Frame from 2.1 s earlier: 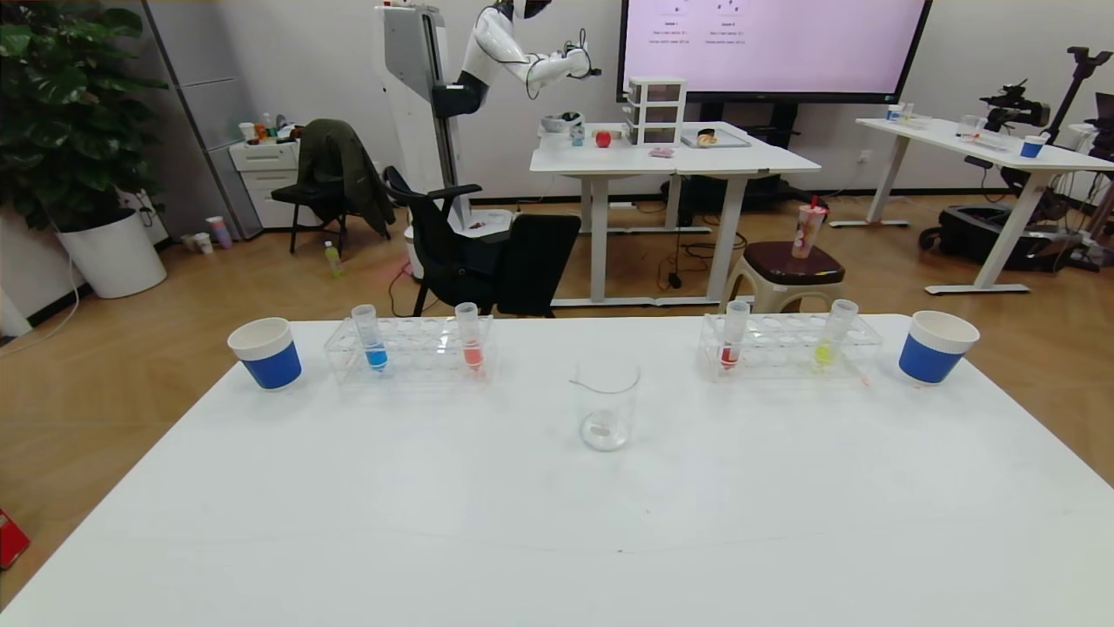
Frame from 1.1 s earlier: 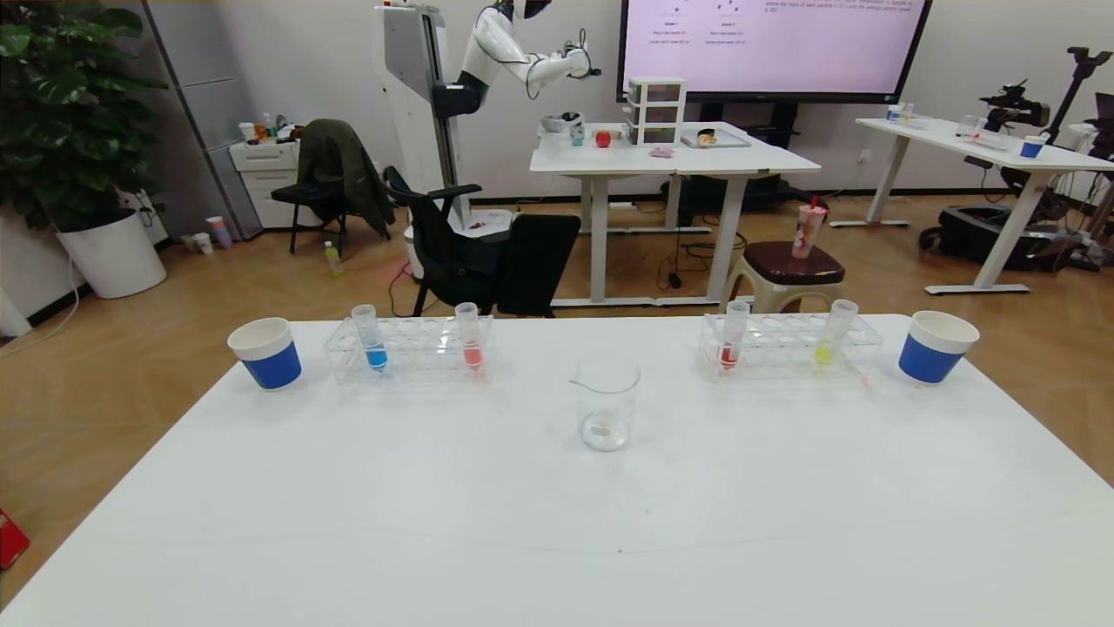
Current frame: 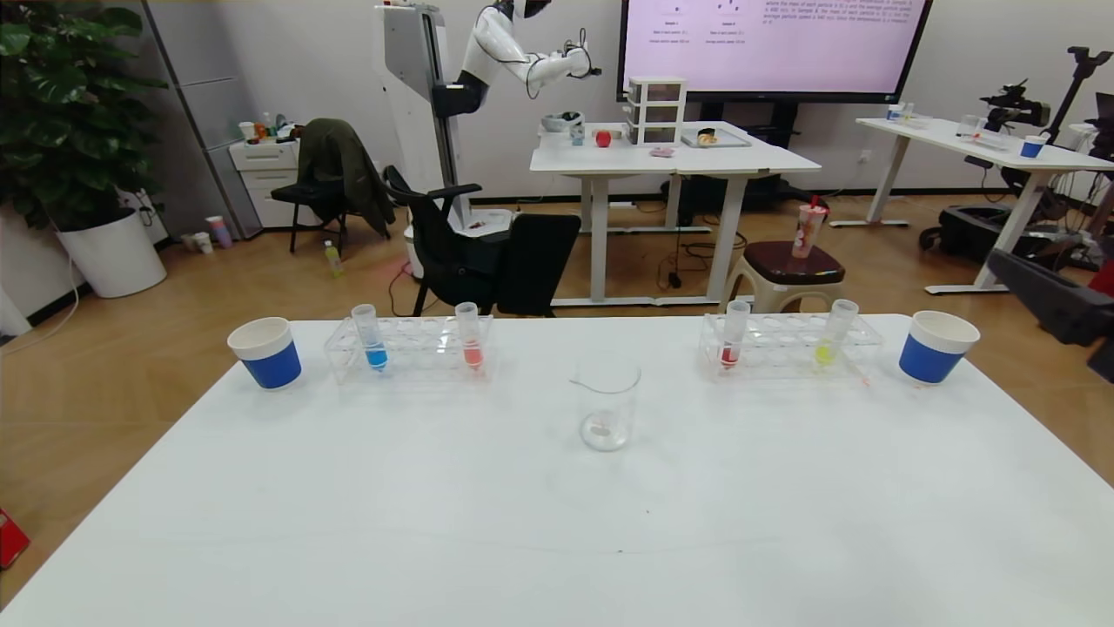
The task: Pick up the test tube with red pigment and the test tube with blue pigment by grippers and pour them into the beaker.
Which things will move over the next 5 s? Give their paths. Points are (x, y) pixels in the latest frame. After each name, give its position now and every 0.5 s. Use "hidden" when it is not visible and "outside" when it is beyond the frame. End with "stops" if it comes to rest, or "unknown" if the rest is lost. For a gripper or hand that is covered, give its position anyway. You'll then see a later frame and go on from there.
test tube with red pigment: (733, 336) (733, 336) (733, 336) (733, 336) (733, 336) (736, 334) (748, 304) (747, 276) (701, 277) (662, 286) (643, 292)
robot's right gripper: (1073, 261) (842, 284) (786, 322) (755, 311) (740, 315) (742, 313) (754, 282) (759, 244) (695, 257) (647, 275) (634, 287)

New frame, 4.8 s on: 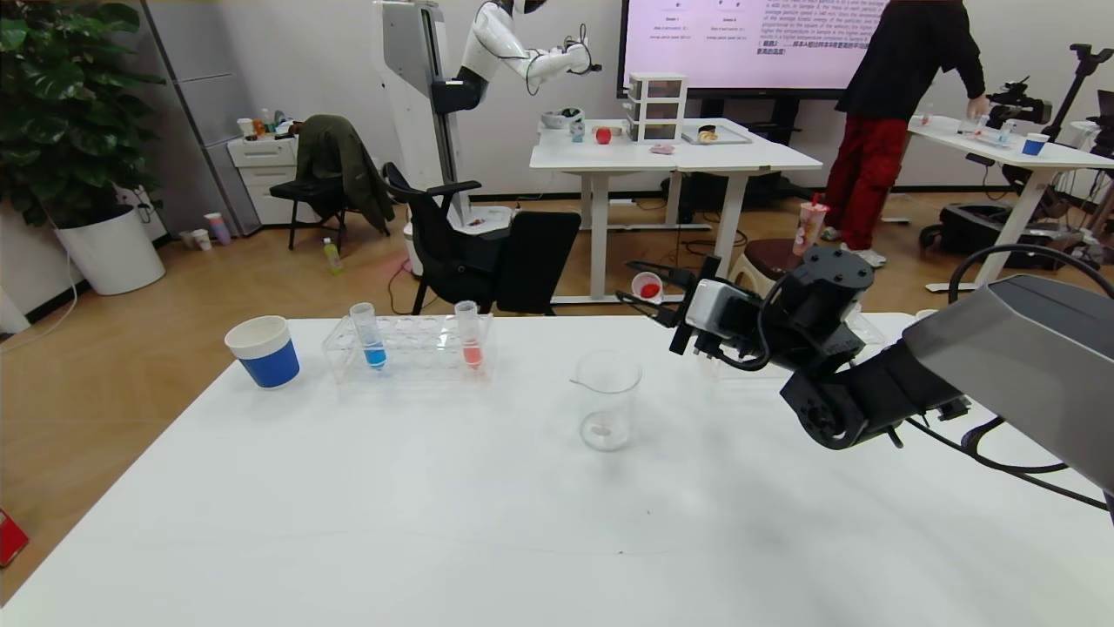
test tube with red pigment: (649, 289) (635, 297) (630, 307) (629, 300) (629, 295) (633, 290) (633, 285) (659, 254) (695, 258) (729, 280) (832, 275)
robot's right gripper: (639, 280) (623, 290) (618, 307) (616, 300) (616, 300) (620, 295) (620, 297) (645, 232) (692, 215) (728, 258) (822, 230)

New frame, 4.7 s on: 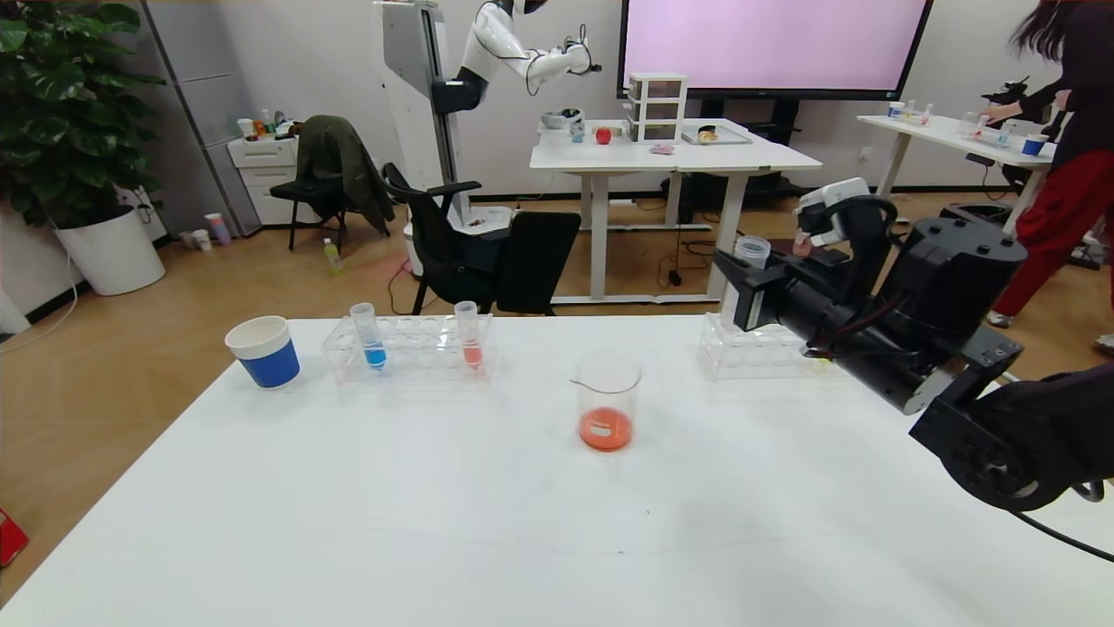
test tube with red pigment: (741, 286) (878, 270) (1015, 254) (992, 283) (969, 311) (947, 338) stops
robot's right gripper: (744, 255) (877, 227) (1022, 228) (1018, 257) (976, 289) (966, 303) (954, 291) (855, 247) (896, 176) outside outside

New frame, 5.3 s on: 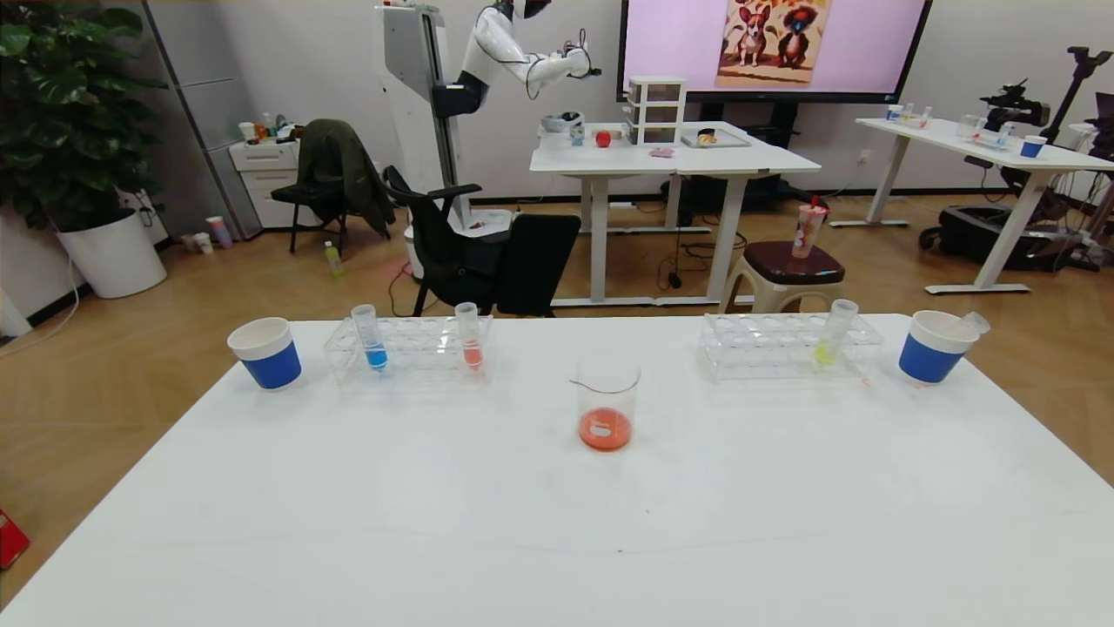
robot's left gripper: outside outside outside outside outside (0, 423) (223, 310) (313, 347) (333, 333) (350, 316) (352, 322)

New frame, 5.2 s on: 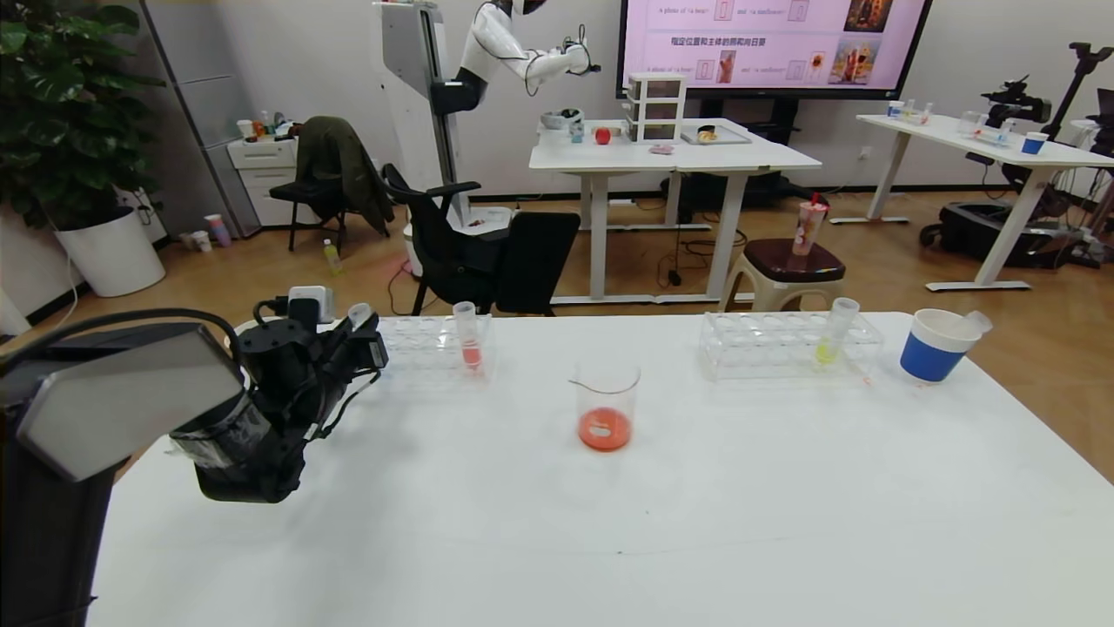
test tube with blue pigment: (369, 340) (364, 322) (348, 279) (396, 257) (510, 246) (562, 260) (577, 285) (586, 302) (589, 312) stops
robot's left gripper: (354, 321) (352, 308) (334, 257) (384, 232) (512, 206) (585, 253) (590, 289) (592, 303) (591, 321) stops

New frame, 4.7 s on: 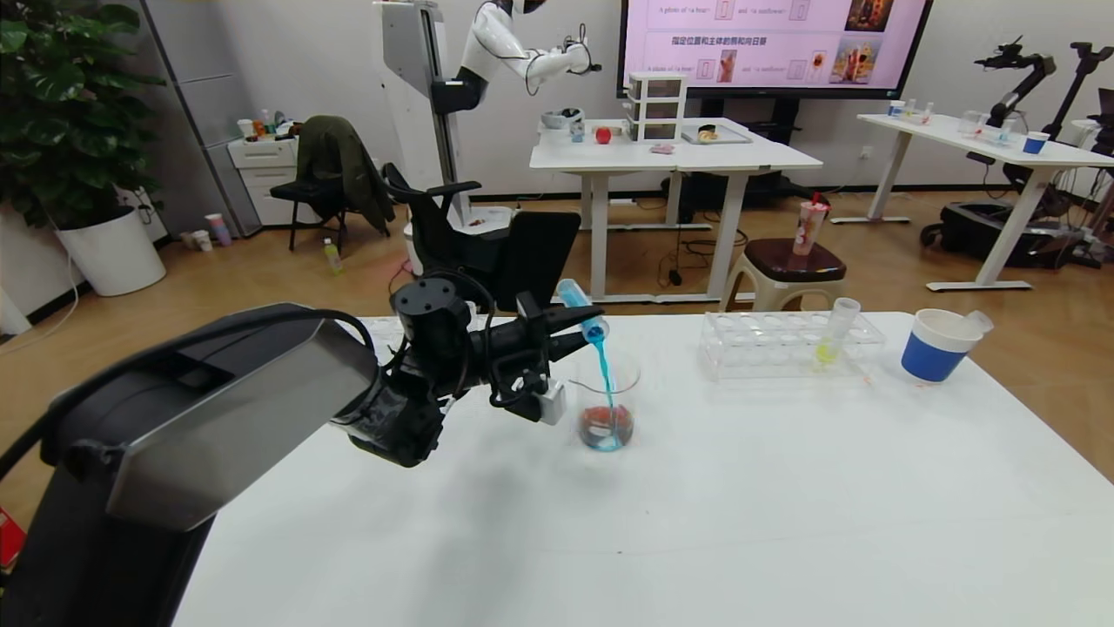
test tube with blue pigment: (581, 310) (581, 312) (582, 313) (575, 289) (547, 267) (524, 299) (499, 300) (366, 282) (230, 271) (229, 293) (243, 320)
robot's left gripper: (588, 322) (588, 322) (588, 330) (589, 292) (541, 230) (531, 267) (511, 280) (366, 248) (209, 249) (213, 268) (238, 306)

